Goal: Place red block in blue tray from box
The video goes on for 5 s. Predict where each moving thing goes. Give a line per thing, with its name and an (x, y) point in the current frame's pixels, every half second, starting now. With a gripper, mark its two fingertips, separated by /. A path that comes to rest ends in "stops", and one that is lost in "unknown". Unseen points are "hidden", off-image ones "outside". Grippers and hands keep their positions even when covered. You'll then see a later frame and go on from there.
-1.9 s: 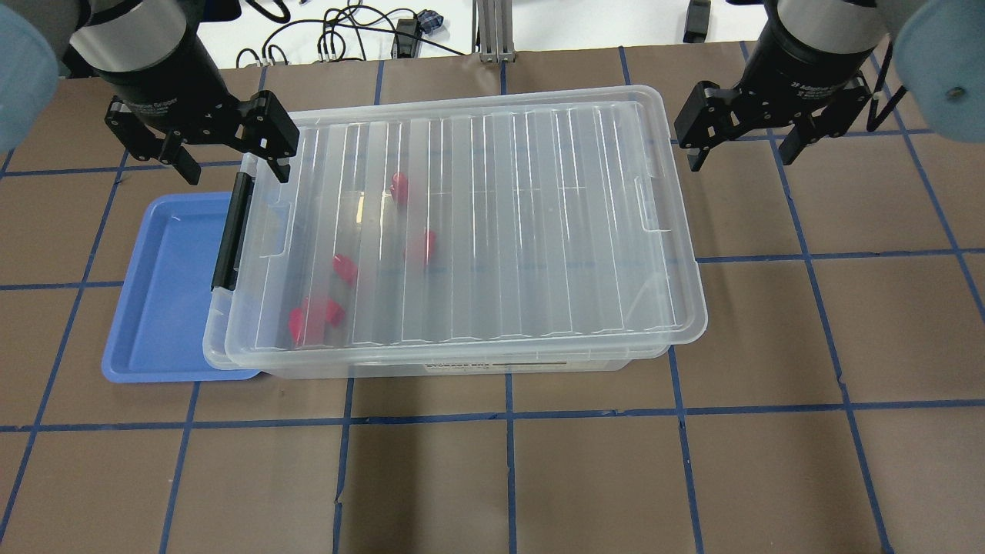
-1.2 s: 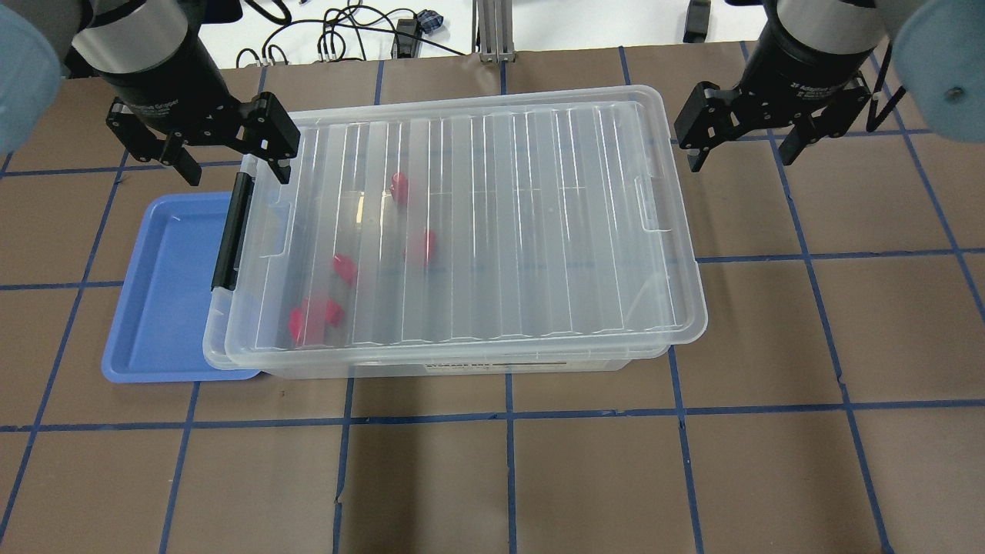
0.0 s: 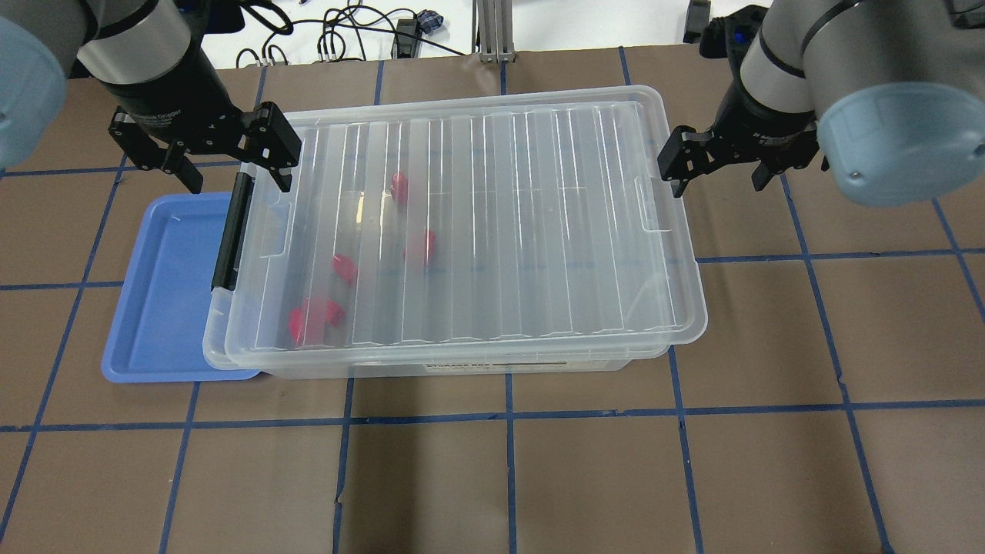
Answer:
clear plastic box lid: (463, 223) (463, 223) (465, 223) (470, 223) (504, 223) (544, 222) (586, 221) (603, 220) stops
robot's left gripper: (204, 187)/(285, 185) (204, 187)/(285, 185) (203, 187)/(285, 185) (206, 183)/(287, 181) (220, 181)/(298, 178) (250, 206)/(322, 200) (267, 223)/(333, 210) (271, 225)/(334, 209) (298, 254)/(353, 234) (313, 270)/(364, 249) (322, 283)/(370, 264)
robot's right gripper: (669, 193)/(738, 188) (660, 193)/(725, 188) (666, 195)/(731, 189) (690, 199)/(756, 184) (736, 199)/(805, 174) (772, 199)/(843, 171) (805, 199)/(878, 173) (814, 195)/(890, 172) (782, 156)/(860, 137) (710, 134)/(793, 129) (679, 129)/(762, 129)

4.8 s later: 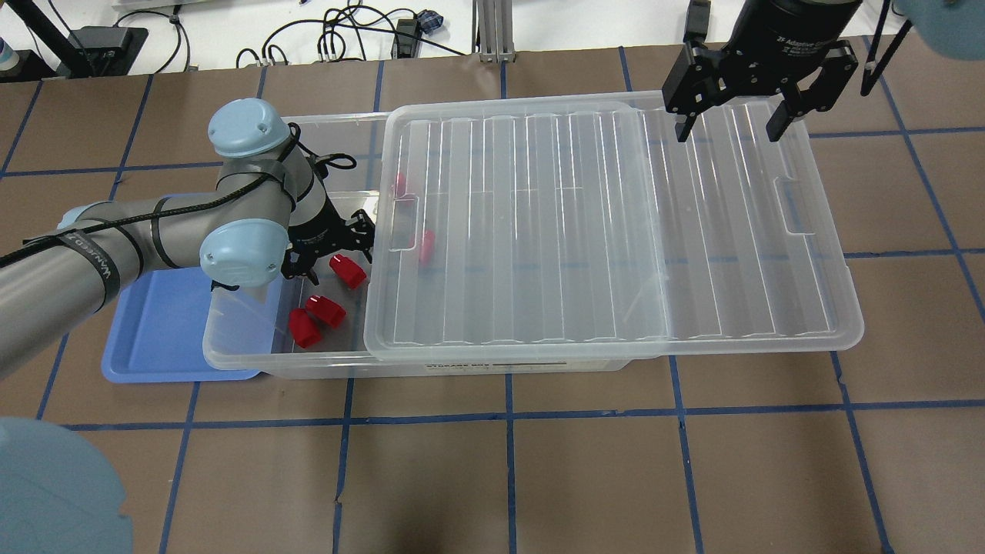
clear plastic box lid: (603, 220) (603, 220) (603, 220) (603, 220) (603, 220) (603, 220) (603, 220) (602, 220) (582, 219) (538, 219) (486, 222)
red block: (346, 271) (346, 269) (340, 252) (314, 198) (251, 185) (197, 204) (186, 237) (196, 255) (203, 266) stops
robot's left gripper: (319, 278)/(368, 258) (333, 286)/(367, 273) (339, 254)/(357, 247) (313, 211)/(334, 205) (245, 193)/(269, 194) (186, 214)/(206, 217) (185, 250)/(203, 252) (194, 269)/(212, 269) (165, 256)/(206, 256) (138, 212)/(194, 212) (176, 182)/(245, 179)
robot's right gripper: (685, 134)/(768, 134) (677, 121)/(760, 121) (678, 124)/(760, 124) (680, 132)/(761, 132) (778, 125)/(859, 120) (866, 166)/(940, 158) (855, 215)/(924, 205) (844, 225)/(911, 216) (814, 222)/(881, 216) (767, 218)/(833, 212) (712, 211)/(778, 204)

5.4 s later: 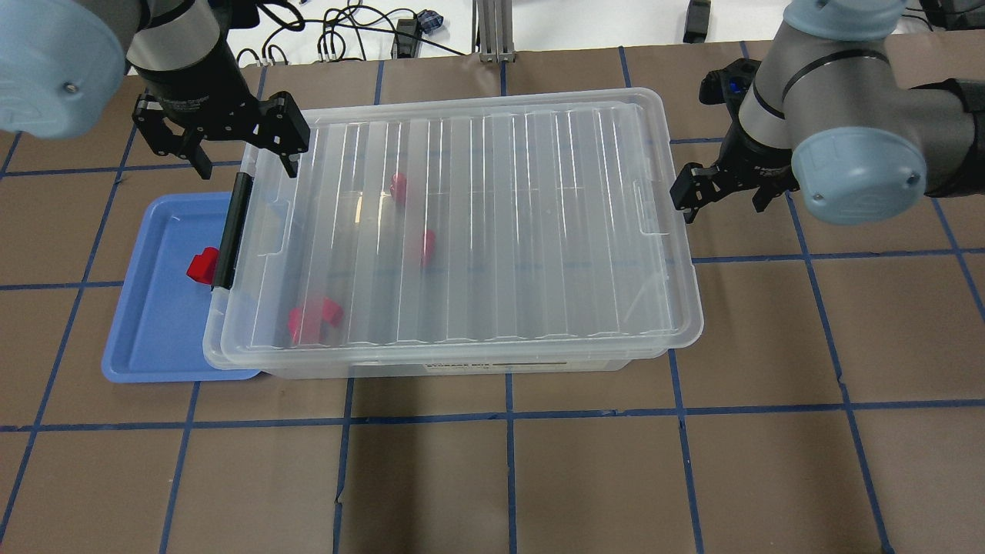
robot's left gripper: (213, 174)/(291, 172) (243, 181)/(322, 177) (215, 174)/(295, 166) (209, 176)/(289, 167) (211, 176)/(292, 168) (227, 179)/(308, 173) stops
robot's right gripper: (691, 214)/(756, 204) (698, 177)/(768, 166) (688, 146)/(770, 139) (681, 145)/(765, 139) (677, 146)/(760, 141) (678, 141)/(761, 138) stops

